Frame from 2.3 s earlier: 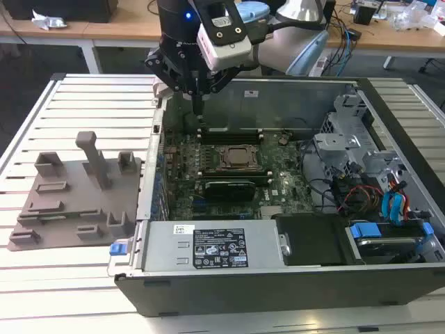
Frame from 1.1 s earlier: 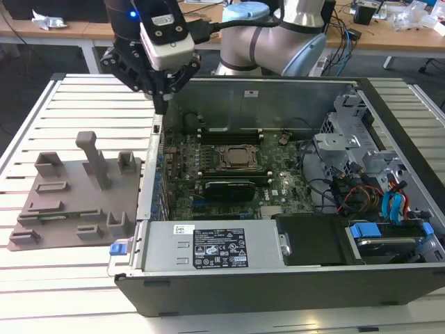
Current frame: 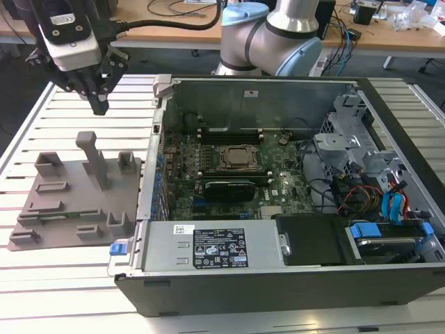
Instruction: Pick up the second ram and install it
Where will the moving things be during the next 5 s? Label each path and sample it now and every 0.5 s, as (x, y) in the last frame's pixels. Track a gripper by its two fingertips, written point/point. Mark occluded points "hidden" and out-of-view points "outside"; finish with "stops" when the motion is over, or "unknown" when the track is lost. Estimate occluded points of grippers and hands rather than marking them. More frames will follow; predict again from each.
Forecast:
gripper: (103, 112)/(103, 112) (85, 114)/(84, 114) (64, 125)/(64, 125) (46, 141)/(46, 141) (32, 152)/(31, 152) (21, 161)/(21, 161) (16, 171)/(16, 171) (16, 171)/(16, 171) (27, 154)/(27, 154) (31, 148)/(31, 148) (31, 147)/(31, 147)

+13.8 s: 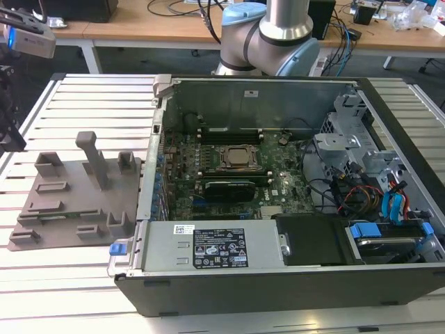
gripper: (22, 148)/(22, 148) (22, 149)/(22, 149) (22, 148)/(21, 149) (24, 144)/(20, 154) (26, 145)/(20, 155) (32, 154)/(26, 165) (34, 158)/(28, 168) (36, 161)/(30, 171) (38, 164)/(32, 174) (39, 166)/(34, 177) (40, 168)/(35, 179)

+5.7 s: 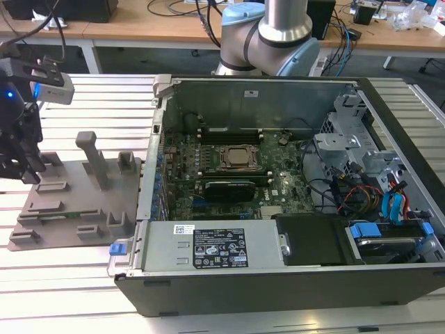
gripper: (42, 171)/(37, 182) (43, 173)/(38, 183) (45, 175)/(40, 185) (46, 178)/(42, 188) (48, 180)/(43, 190) (49, 182)/(44, 192) (50, 184)/(46, 195) (52, 187)/(47, 197) (53, 192)/(49, 202) (56, 195)/(52, 205) (57, 197)/(53, 207)

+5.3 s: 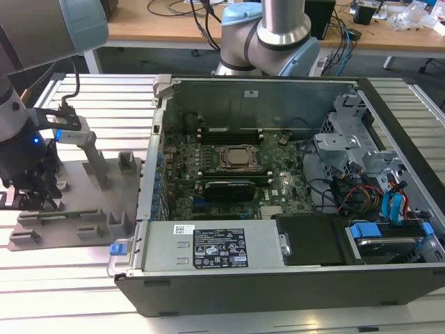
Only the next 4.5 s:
gripper: (58, 198)/(54, 208) (59, 200)/(55, 210) (62, 204)/(58, 214) (64, 209)/(62, 219) (66, 212)/(64, 222) (66, 213)/(64, 221) (65, 216)/(65, 218) (65, 216)/(65, 217) (64, 214)/(64, 216) (60, 208)/(60, 210)

